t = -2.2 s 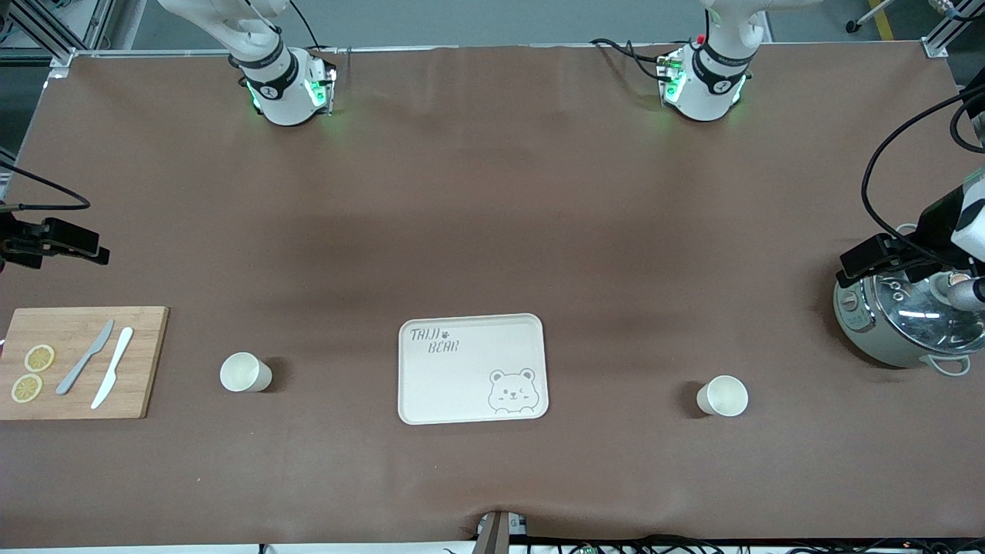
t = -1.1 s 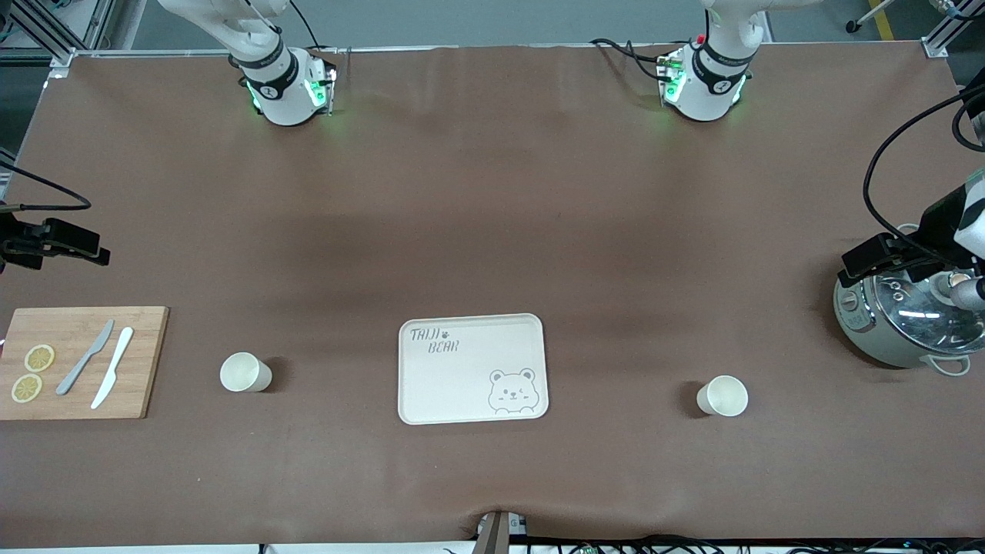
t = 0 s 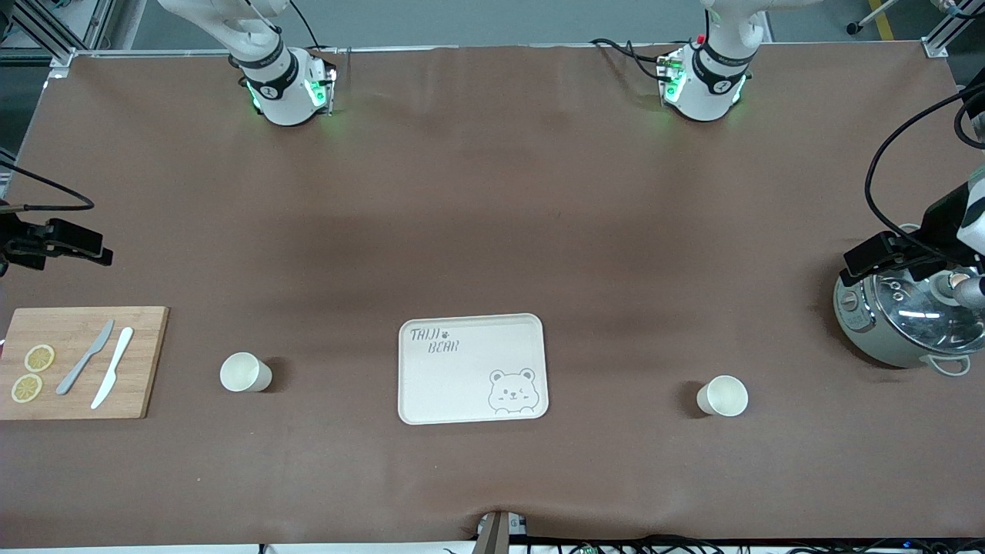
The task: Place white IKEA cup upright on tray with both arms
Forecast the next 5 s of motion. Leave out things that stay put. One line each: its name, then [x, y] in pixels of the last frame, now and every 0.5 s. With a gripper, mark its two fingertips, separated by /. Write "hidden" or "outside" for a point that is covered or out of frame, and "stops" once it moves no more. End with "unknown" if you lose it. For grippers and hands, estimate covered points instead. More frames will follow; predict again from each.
robot's left gripper: [845, 281]/[909, 276] [839, 283]/[901, 278] [807, 314]/[862, 309] [796, 340]/[848, 334] [776, 369]/[824, 363] [758, 389]/[803, 383] [738, 401]/[780, 395] [722, 405]/[763, 400] [728, 405]/[754, 402] [738, 405]/[741, 404] [741, 410]/[743, 410]
robot's right gripper: [48, 264]/[109, 259] [48, 264]/[110, 259] [48, 265]/[110, 260] [82, 304]/[139, 300] [133, 338]/[182, 335] [165, 355]/[209, 353] [180, 369]/[223, 368] [190, 374]/[232, 373] [206, 380]/[247, 378] [207, 380]/[247, 379] [224, 380]/[247, 379]

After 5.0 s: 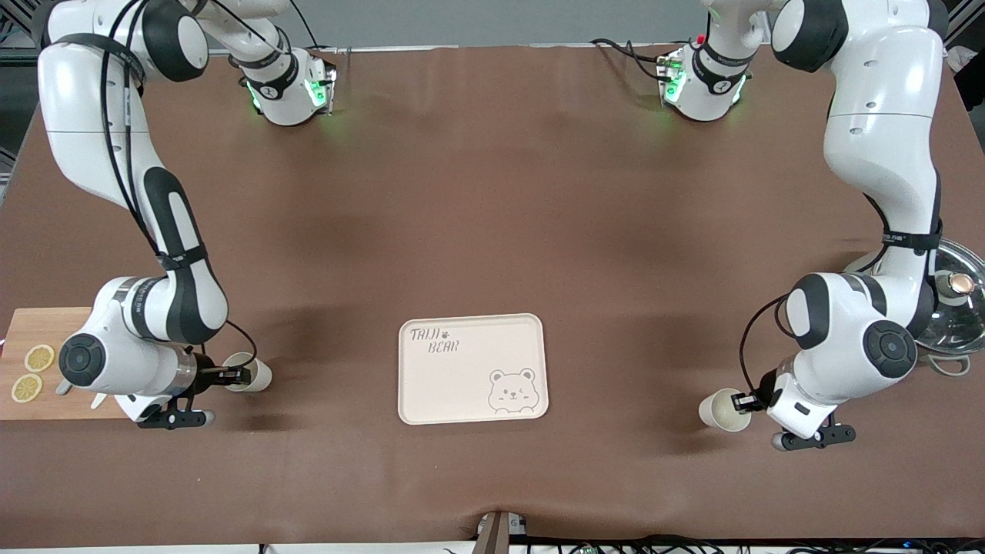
white cup: [246, 372] [246, 372] [248, 378] [251, 372] [322, 369] [386, 366] [415, 371] [425, 371] stops
white cup: [725, 409] [708, 412] [671, 406] [619, 394] [575, 379] [549, 368] [528, 362] [517, 360] stops
robot's left gripper: [741, 409]/[742, 409] [724, 412]/[726, 411] [685, 405]/[687, 404] [634, 391]/[635, 390] [589, 375]/[591, 374] [562, 363]/[564, 363] [542, 358]/[544, 357] [531, 357]/[532, 357] [527, 355]/[528, 354] [521, 357]/[533, 354] [509, 361]/[542, 352]
robot's right gripper: [223, 380]/[247, 379] [231, 381]/[241, 381] [235, 379]/[237, 379] [238, 375]/[239, 374] [306, 372]/[308, 372] [374, 368]/[375, 368] [405, 375]/[406, 375] [412, 375]/[413, 375] [418, 375]/[420, 376] [416, 377]/[420, 378] [399, 380]/[426, 382]

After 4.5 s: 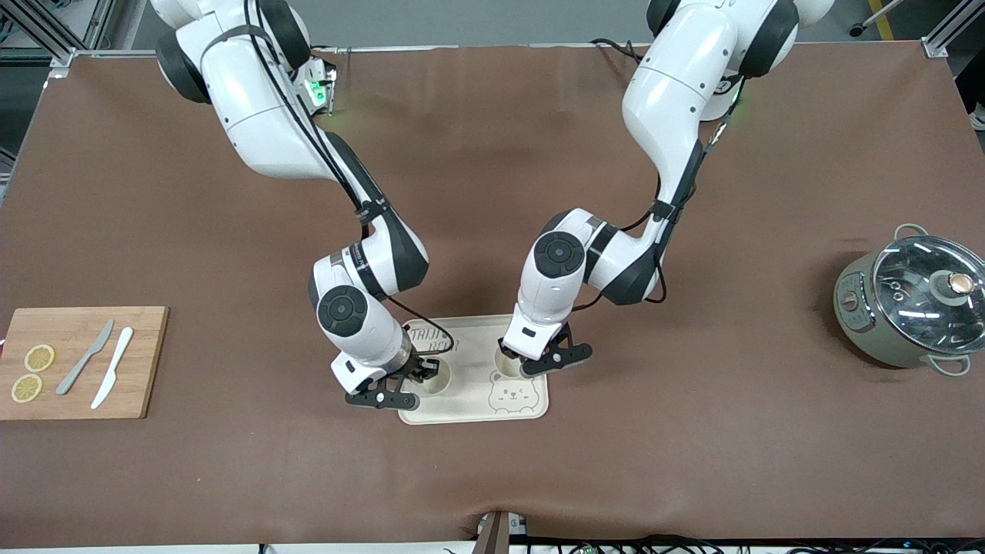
robot's left gripper: [520, 357]/[533, 353] [509, 362]/[543, 352] [522, 360]/[565, 346] [578, 358]/[625, 343] [648, 349]/[699, 335] [721, 335]/[778, 325] [806, 306]/[869, 302] [837, 269]/[903, 265] [842, 234]/[908, 230] [849, 230]/[917, 226] [854, 229]/[923, 225]
robot's right gripper: [415, 377]/[420, 378] [398, 380]/[426, 382] [375, 363]/[420, 366] [344, 324]/[395, 327] [264, 290]/[321, 289] [158, 274]/[221, 270] [97, 278]/[160, 275] [85, 279]/[147, 276] [57, 280]/[120, 276] stops

